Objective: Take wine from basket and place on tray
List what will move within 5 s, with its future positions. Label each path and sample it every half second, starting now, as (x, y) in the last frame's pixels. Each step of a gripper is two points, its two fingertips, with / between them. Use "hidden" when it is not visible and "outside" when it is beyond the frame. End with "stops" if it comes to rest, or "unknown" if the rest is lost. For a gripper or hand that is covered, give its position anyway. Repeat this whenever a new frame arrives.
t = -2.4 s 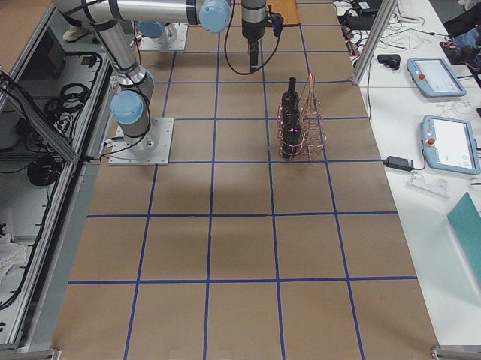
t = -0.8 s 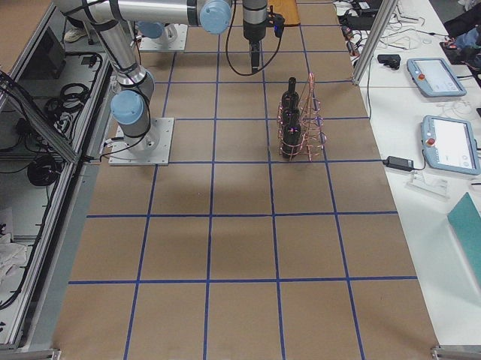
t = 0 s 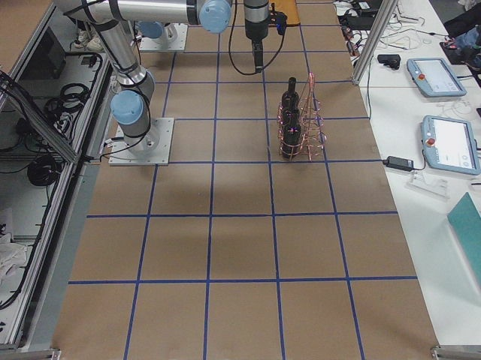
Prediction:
robot's right gripper: (257, 58)/(259, 73) (265, 68)/(270, 83) (280, 82)/(289, 96) (289, 92)/(297, 104) (292, 94)/(297, 108) (292, 93)/(297, 108) (291, 94)/(296, 109) (290, 97)/(293, 110) stops

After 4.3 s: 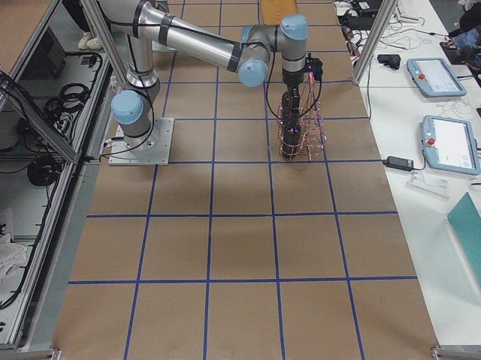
dark wine bottle: (291, 119) (291, 119) (291, 119) (291, 118) (291, 118) (291, 117) (291, 116) (292, 114) (292, 110) (293, 106) (293, 103)
robot's right gripper: (291, 98)/(293, 111) (290, 100)/(292, 111) (290, 102)/(291, 110) (288, 103)/(289, 110) (289, 102)/(290, 109) (289, 101)/(291, 109) (288, 102)/(289, 108) (291, 100)/(292, 105) (294, 92)/(296, 98) stops

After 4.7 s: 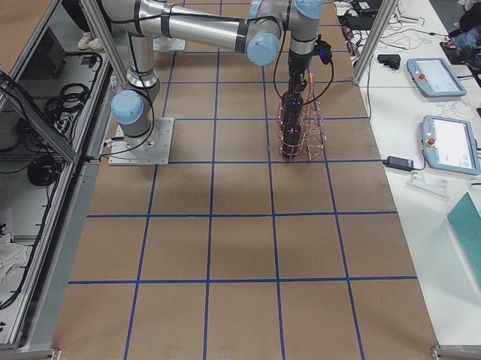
dark wine bottle: (293, 104) (293, 103) (293, 101) (293, 100) (294, 100) (294, 100) (294, 106) (293, 110) (292, 113) (292, 117) (291, 118)
robot's right gripper: (293, 89)/(295, 95) (294, 91)/(297, 97) (294, 87)/(296, 92) (292, 85)/(294, 91) (294, 88)/(296, 94) (293, 86)/(296, 91) (295, 92)/(297, 97) (296, 97)/(298, 102) (295, 99)/(297, 105) (293, 100)/(296, 108) (295, 99)/(299, 110)

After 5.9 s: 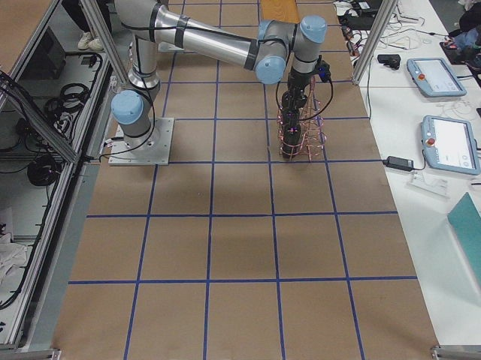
dark wine bottle: (291, 119) (291, 119) (291, 119) (291, 118) (291, 118) (292, 111) (283, 97) (272, 81) (263, 65) (257, 54) (252, 51)
robot's right gripper: (290, 100)/(294, 110) (290, 101)/(293, 110) (290, 102)/(293, 110) (289, 102)/(291, 109) (288, 103)/(290, 109) (291, 99)/(294, 104) (281, 80)/(283, 86) (260, 63)/(262, 69) (253, 44)/(253, 49) (253, 33)/(253, 38) (247, 35)/(246, 39)

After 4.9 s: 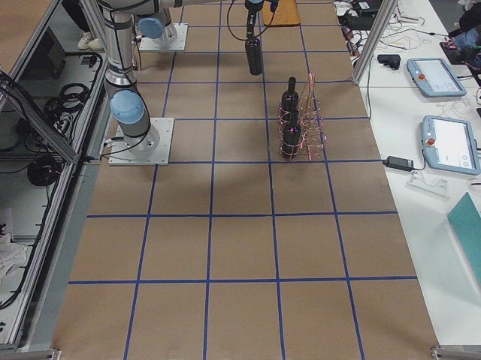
dark wine bottle: (254, 51) (245, 53) (237, 55) (237, 55) (238, 55) (238, 56) (238, 56) (238, 56) (238, 56) (243, 49) (250, 39)
robot's left gripper: outside outside outside outside outside (243, 0)/(242, 9) (239, 20)/(238, 30) (238, 28)/(237, 39) (237, 31)/(237, 41) stops
robot's right gripper: (249, 34)/(248, 38) (239, 36)/(238, 40) (234, 38)/(233, 42) (241, 27)/(239, 38) (267, 33)/(267, 46) (279, 50)/(278, 64) (278, 50)/(277, 65) (272, 51)/(271, 66) (265, 52)/(266, 67) stops

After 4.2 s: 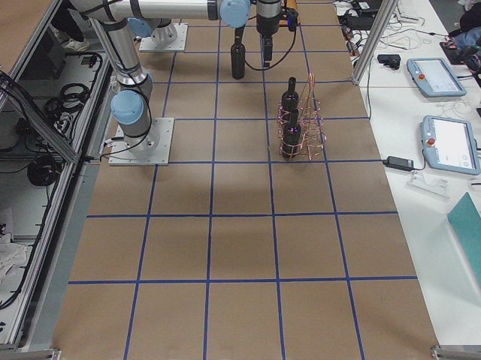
dark wine bottle: (238, 56) (245, 46) (252, 36) (258, 28) hidden hidden hidden hidden hidden hidden hidden
robot's left gripper: (237, 34)/(237, 42) (237, 37)/(236, 41) (241, 29)/(240, 33) (258, 1)/(257, 5) outside outside outside outside outside outside outside

